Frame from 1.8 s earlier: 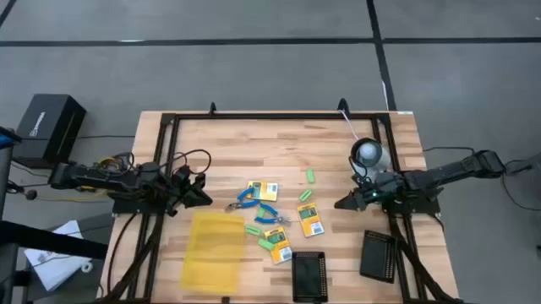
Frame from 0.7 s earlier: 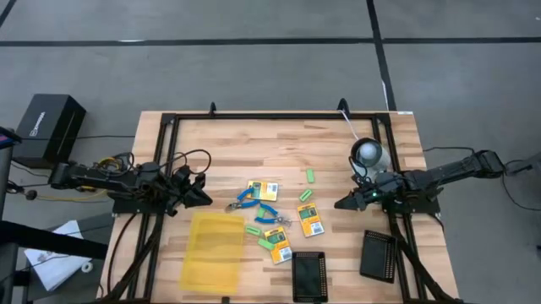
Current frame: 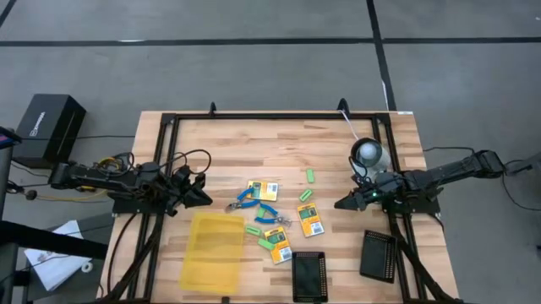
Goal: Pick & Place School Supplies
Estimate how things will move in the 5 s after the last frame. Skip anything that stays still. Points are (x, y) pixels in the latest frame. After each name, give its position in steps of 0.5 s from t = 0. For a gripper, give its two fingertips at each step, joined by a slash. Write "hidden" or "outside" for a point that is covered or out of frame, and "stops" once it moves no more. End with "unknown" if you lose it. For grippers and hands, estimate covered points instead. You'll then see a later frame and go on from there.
robot's left gripper: (213, 201)/(212, 203) (213, 201)/(212, 203) (213, 201)/(212, 203) (213, 201)/(212, 203) (213, 201)/(212, 203) (213, 201)/(212, 203) (217, 190)/(216, 191) (216, 186)/(216, 187) (215, 183)/(214, 184) (207, 159)/(206, 160) (249, 164)/(248, 166)
robot's right gripper: (334, 206)/(335, 205) (334, 206)/(335, 205) (334, 206)/(335, 205) (334, 205)/(334, 203) (331, 198)/(333, 196) (331, 197)/(333, 197) (331, 195)/(333, 196) (329, 178)/(330, 182) (330, 172)/(330, 177) (344, 144)/(338, 147) (328, 126)/(326, 123)

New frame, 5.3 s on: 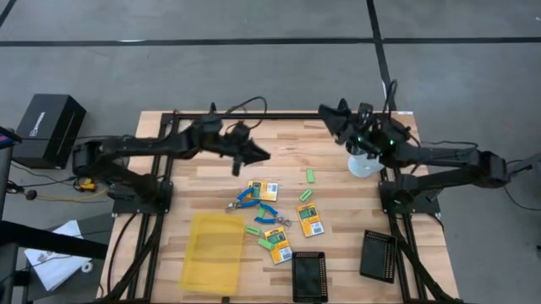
blue-handled pliers: (244, 200) (244, 200) (244, 200) (244, 200) (244, 200) (244, 200) (244, 199) (249, 194) (259, 186) (281, 200) (289, 226)
robot's left gripper: (272, 154)/(272, 156) (263, 158)/(263, 159) (253, 174)/(253, 176) (247, 182)/(249, 187) (243, 184)/(246, 191) (245, 192)/(248, 198) (245, 193)/(246, 195) (252, 186)/(253, 187) (270, 184)/(270, 186) (297, 201)/(296, 203) (302, 232)/(300, 234)
robot's right gripper: (318, 108)/(319, 104) (302, 131)/(305, 124) (305, 146)/(309, 138) (304, 148)/(308, 140) (304, 148)/(308, 140) (304, 147)/(307, 139) (303, 147)/(307, 139) (303, 145)/(306, 138) (303, 135)/(307, 128) (306, 127)/(310, 121) (308, 121)/(313, 116)

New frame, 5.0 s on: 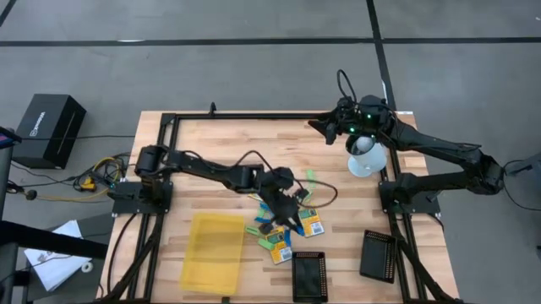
blue-handled pliers: (289, 226) (301, 257) (303, 277) (305, 278) (307, 272) (309, 266) (304, 270) stops
black mesh basket: (309, 277) (309, 277) (309, 277) (309, 277) (309, 274) (309, 270) (311, 266) stops
robot's left gripper: (302, 232)/(300, 234) (315, 259)/(313, 261) (317, 281)/(315, 282) (317, 279)/(315, 280) (314, 278)/(313, 280) (321, 263)/(318, 266) (323, 259)/(316, 266) (331, 250)/(325, 257) (337, 217)/(334, 225) (324, 160)/(322, 169) (291, 105)/(290, 115)
robot's right gripper: (308, 121)/(313, 116) (306, 126)/(310, 120) (305, 128)/(309, 121) (305, 128)/(309, 121) (305, 128)/(309, 120) (305, 128)/(309, 120) (305, 128)/(309, 120) (305, 125)/(309, 118) (308, 111)/(311, 104) (315, 93)/(319, 86) (322, 82)/(326, 77)

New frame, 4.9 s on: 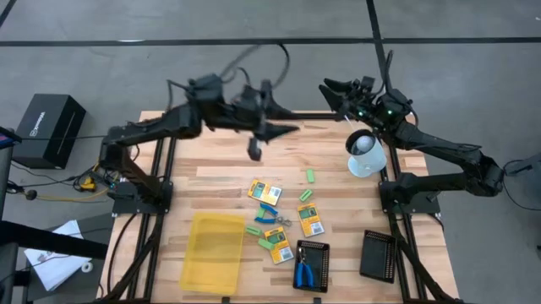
robot's left gripper: (299, 116)/(298, 125) (268, 80)/(268, 89) (256, 59)/(258, 67) (267, 68)/(270, 75) (278, 100)/(282, 106) (254, 106)/(258, 112) (255, 163)/(256, 169) (257, 192)/(257, 199) (258, 195)/(258, 205) (270, 198)/(269, 208) (266, 202)/(264, 212)
robot's right gripper: (320, 84)/(324, 79) (322, 80)/(325, 77) (306, 89)/(306, 83) (312, 79)/(316, 67) (309, 91)/(311, 78) (306, 93)/(309, 80) (303, 82)/(307, 72) (305, 81)/(308, 71) (304, 87)/(306, 75) (305, 85)/(307, 73) (306, 82)/(309, 71)

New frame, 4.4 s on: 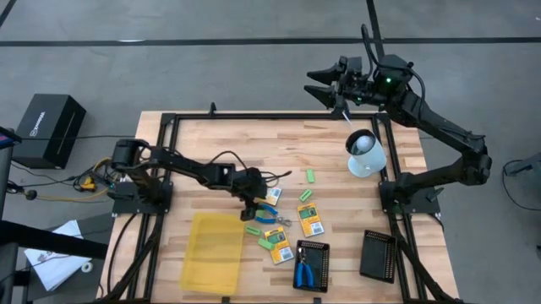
blue-handled pliers: (271, 216) (272, 216) (273, 215) (275, 212) (289, 203) (297, 200) (305, 223) (310, 249) (309, 260) stops
robot's left gripper: (267, 199)/(266, 208) (266, 202)/(265, 212) (264, 204)/(263, 210) (265, 204)/(264, 205) (288, 185)/(288, 187) (293, 184)/(293, 185) (303, 208)/(302, 209) (311, 231)/(310, 232) (311, 239)/(310, 240) (314, 245)/(313, 246) (315, 246)/(314, 247)
robot's right gripper: (305, 86)/(307, 74) (306, 82)/(309, 71) (306, 82)/(309, 71) (306, 82)/(309, 71) (307, 79)/(310, 68) (314, 67)/(317, 56) stops

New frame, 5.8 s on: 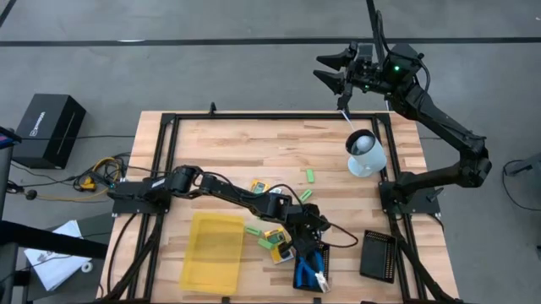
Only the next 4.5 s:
robot's left gripper: (320, 252)/(317, 254) (324, 241)/(318, 247) (329, 202)/(327, 210) (303, 178)/(303, 186) (262, 177)/(266, 183) (253, 164)/(257, 168) (240, 177)/(245, 179) (244, 187)/(249, 189) (251, 184)/(256, 186) (252, 187)/(257, 188)
robot's right gripper: (314, 70)/(316, 58) (314, 70)/(317, 58) (315, 67)/(318, 55) (321, 84)/(323, 74) (318, 115)/(323, 107) (299, 133)/(304, 125) (284, 132)/(288, 125) (284, 124)/(288, 118) stops

